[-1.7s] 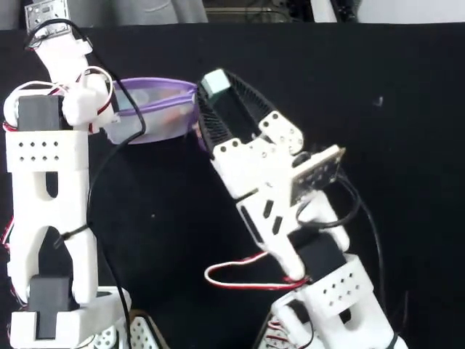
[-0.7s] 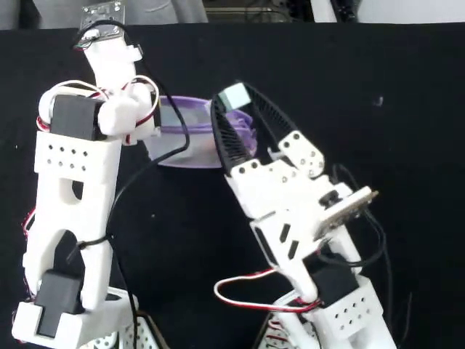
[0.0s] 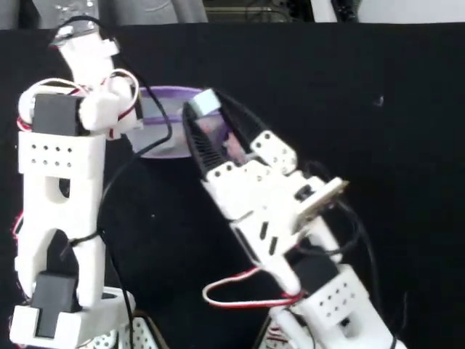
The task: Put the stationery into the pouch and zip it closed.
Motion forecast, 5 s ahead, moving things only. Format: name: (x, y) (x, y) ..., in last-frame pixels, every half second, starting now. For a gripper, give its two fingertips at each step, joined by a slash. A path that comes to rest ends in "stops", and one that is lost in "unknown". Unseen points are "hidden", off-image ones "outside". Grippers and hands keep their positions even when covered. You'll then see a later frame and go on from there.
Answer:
purple mesh zipper pouch: (174, 122) (175, 122) (173, 122) (167, 123) (165, 123) (165, 123) (165, 124) (165, 123) (165, 123) (165, 123) (157, 126)
mint green eraser: (205, 103) (194, 95) (187, 91) hidden hidden hidden hidden hidden hidden hidden hidden
orange-capped marker: (186, 135) (184, 135) (180, 135) (174, 138) (171, 139) (171, 139) (171, 139) (171, 139) (171, 139) (171, 139) (167, 141)
left gripper: (132, 120)/(137, 116) (133, 120)/(137, 116) (131, 120)/(135, 116) (124, 120)/(129, 115) (122, 119)/(126, 115) (122, 119)/(126, 115) (122, 119)/(126, 115) (122, 119)/(127, 111) (122, 119)/(128, 106) (121, 119)/(129, 102) (103, 120)/(138, 60)
right gripper: (186, 103)/(213, 89) (178, 97)/(200, 84) (189, 94)/(215, 80) (228, 96)/(272, 78) (220, 130)/(260, 107) (206, 137)/(240, 116) (203, 135)/(224, 124) (205, 134)/(220, 126) (207, 132)/(220, 125) (209, 131)/(220, 124) (209, 108)/(219, 102)

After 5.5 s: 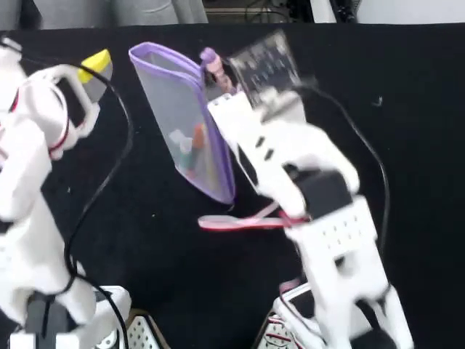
purple mesh zipper pouch: (186, 121) (179, 113) (201, 137) (258, 171) (270, 170) (270, 170) (271, 170) (268, 166) (259, 148) stops
mint green eraser: (178, 145) hidden hidden (218, 148) (242, 152) (242, 152) hidden hidden (248, 120) stops
green and white glue stick: (186, 155) hidden hidden (217, 161) (235, 161) (235, 161) hidden hidden hidden (238, 119) (238, 119)
orange-capped marker: (195, 150) (191, 141) hidden (241, 170) (255, 169) (255, 169) (256, 169) (252, 161) hidden (246, 139) (246, 138)
left gripper: (67, 109)/(108, 49) (112, 127)/(157, 106) (130, 138)/(175, 135) (139, 148)/(182, 151) (118, 161)/(155, 154) (76, 158)/(113, 142) (41, 163)/(73, 139) (34, 164)/(65, 138) stops
right gripper: (204, 75)/(216, 70) (187, 57)/(198, 51) (175, 59)/(200, 45) (171, 65)/(207, 45) (272, 65)/(298, 51) (243, 142)/(262, 135) (237, 182)/(252, 179) (225, 184)/(239, 180) (211, 143)/(226, 139) (243, 116)/(258, 113) (280, 124)/(295, 120)

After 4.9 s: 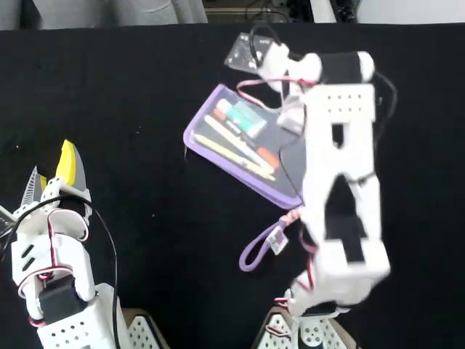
purple mesh zipper pouch: (259, 146) (259, 146) (259, 146) (259, 146) (259, 144) (257, 141) (257, 140) (257, 140) (257, 140) (254, 129) (239, 120)
mint green eraser: (249, 117) (249, 117) (249, 117) (249, 117) (247, 116) (245, 114) (244, 113) (244, 113) (244, 113) (238, 105) hidden
green and white glue stick: (238, 119) (238, 119) (238, 119) (238, 119) (236, 118) (233, 117) (232, 116) (232, 116) (232, 116) (228, 110) hidden
orange-capped marker: (246, 138) (246, 138) (246, 138) (246, 138) (245, 136) (244, 135) (244, 135) (244, 135) (244, 135) (241, 124) hidden
left gripper: (36, 166)/(66, 140) (36, 166)/(66, 140) (36, 166)/(66, 140) (36, 166)/(66, 140) (42, 164)/(71, 139) (45, 163)/(74, 138) (44, 162)/(74, 137) (44, 162)/(74, 137) (44, 162)/(74, 137) (44, 162)/(74, 137) (81, 153)/(116, 140)
right gripper: (280, 116)/(294, 113) (282, 156)/(296, 148) (285, 197)/(297, 183) (282, 205)/(294, 188) (283, 196)/(296, 179) (285, 206)/(297, 193) (284, 214)/(294, 203) (281, 210)/(290, 201) (279, 205)/(286, 198) (263, 166)/(269, 159) (224, 132)/(230, 125)

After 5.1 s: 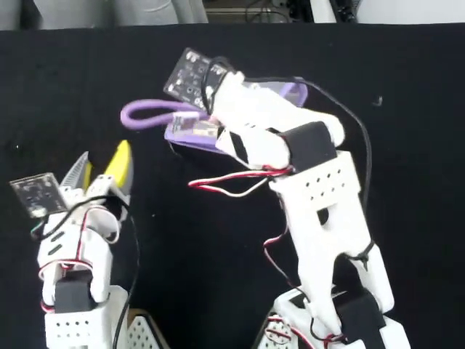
purple mesh zipper pouch: (236, 118) (229, 109) (222, 122) (222, 124) (221, 125) (219, 123) (217, 121) (219, 115) (227, 110) (233, 109) (228, 119)
left gripper: (88, 151)/(125, 140) (158, 152)/(197, 161) (183, 151)/(227, 177) (192, 144)/(228, 170) (198, 133)/(223, 153) (204, 132)/(216, 142) (204, 135)/(212, 139) (198, 136)/(205, 139) (191, 142)/(196, 144) (184, 146)/(191, 149) (179, 143)/(196, 150)
right gripper: (217, 125)/(222, 119) (206, 108)/(212, 100) (182, 129)/(188, 121) (183, 127)/(190, 119) (185, 128)/(191, 120) (193, 119)/(200, 111) (212, 95)/(220, 88) (235, 73)/(244, 66) (263, 51)/(272, 44) (279, 36)/(288, 30) (247, 53)/(256, 47)

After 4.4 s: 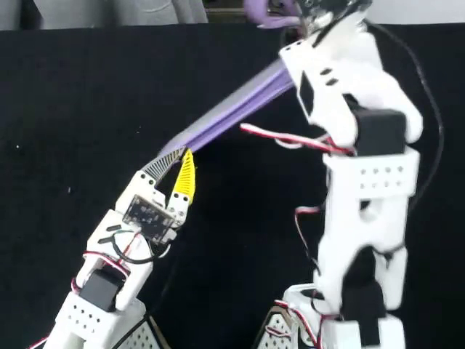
purple mesh zipper pouch: (234, 107) (229, 117) (224, 127) (217, 136) (209, 144) (209, 145) (201, 138) (200, 136) (200, 134) (199, 133) (198, 131)
left gripper: (185, 147)/(190, 148) (180, 144)/(195, 150) (174, 141)/(201, 151) (182, 143)/(213, 159) (197, 149)/(229, 170) (200, 153)/(230, 171) (193, 150)/(201, 154) (193, 148)/(202, 154) stops
right gripper: (285, 33)/(294, 27) (253, 50)/(263, 44) (222, 67)/(231, 60) (199, 84)/(208, 77) (177, 106)/(185, 98) (170, 111)/(178, 103) (177, 115)/(185, 107) (204, 104)/(213, 96) (232, 93)/(241, 85) (252, 79)/(261, 72) (266, 66)/(275, 61)

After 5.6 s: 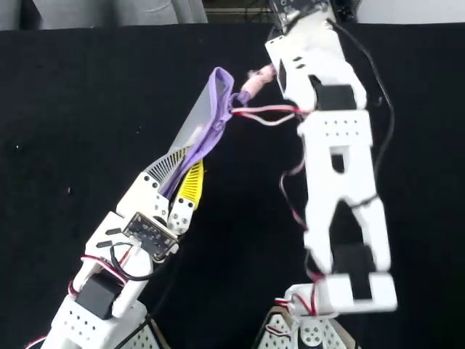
purple mesh zipper pouch: (198, 131) (198, 131) (198, 131) (194, 130) (180, 124) stops
left gripper: (190, 145)/(201, 153) (189, 145)/(200, 152) (189, 145)/(200, 152) (186, 143)/(197, 149) (172, 134)/(183, 138) (166, 134)/(178, 137) (170, 136)/(182, 138) stops
right gripper: (272, 65)/(280, 60) (303, 50)/(322, 43) (302, 28)/(330, 18) (295, 31)/(329, 16) (291, 72)/(328, 55) (247, 135)/(278, 109) (197, 164)/(217, 137) (206, 145)/(230, 121) (206, 142)/(227, 121) (206, 139)/(224, 120) (206, 135)/(221, 120)

